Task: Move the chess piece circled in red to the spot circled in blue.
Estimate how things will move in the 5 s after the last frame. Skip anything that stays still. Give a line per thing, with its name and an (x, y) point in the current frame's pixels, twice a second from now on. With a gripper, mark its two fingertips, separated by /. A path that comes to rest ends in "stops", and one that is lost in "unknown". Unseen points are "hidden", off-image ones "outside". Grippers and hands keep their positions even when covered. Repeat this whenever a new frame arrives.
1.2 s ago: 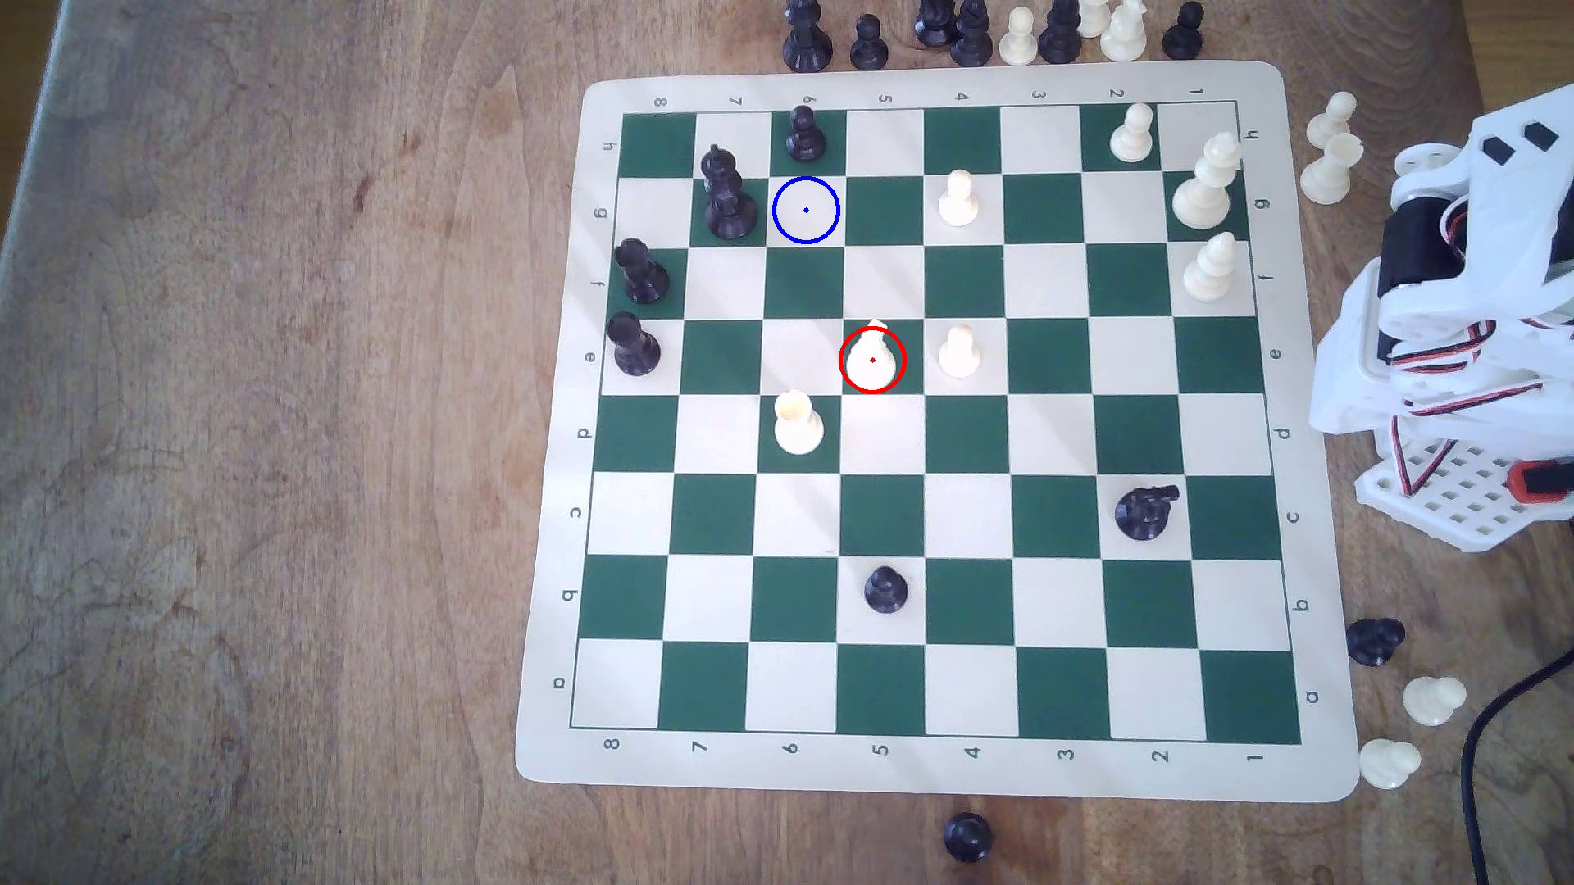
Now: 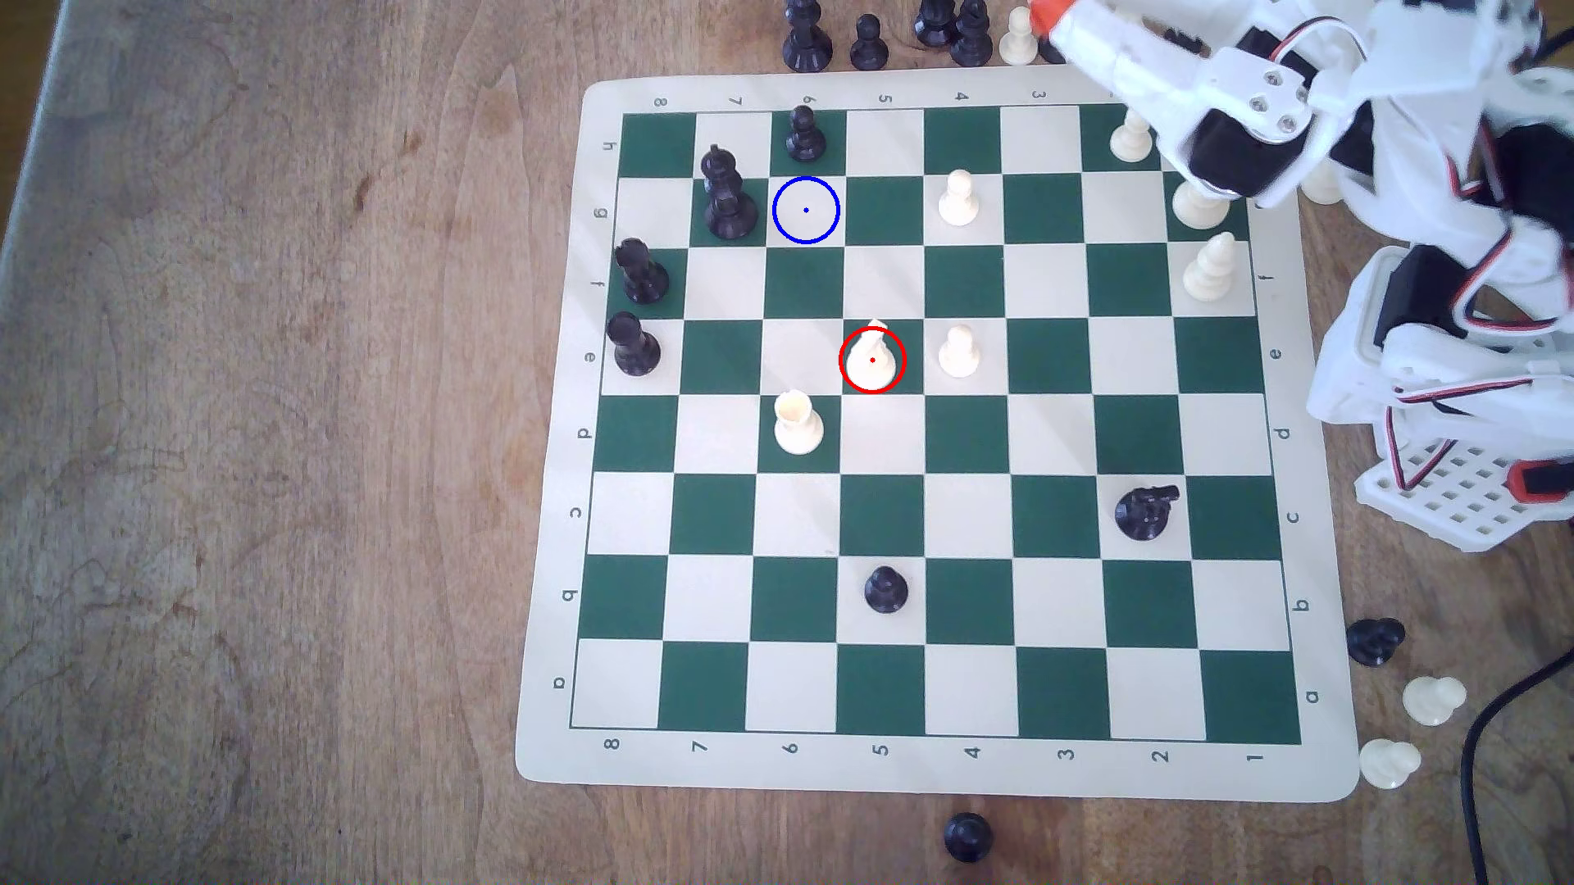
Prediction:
white chess knight: (873, 356) (873, 356) (873, 356) (873, 356) (873, 356) (873, 356) (872, 355) (866, 348) (850, 320) (830, 270) (810, 221)
gripper: (1001, 11)/(1002, 9) (919, 208)/(919, 184) (908, 293)/(897, 272) (900, 330)/(882, 304) (892, 335)/(871, 309) (880, 370)/(860, 346) (882, 376)/(868, 359) (884, 375)/(880, 370) (840, 326)/(837, 320) (806, 228)/(806, 222) (800, 211)/(801, 205)

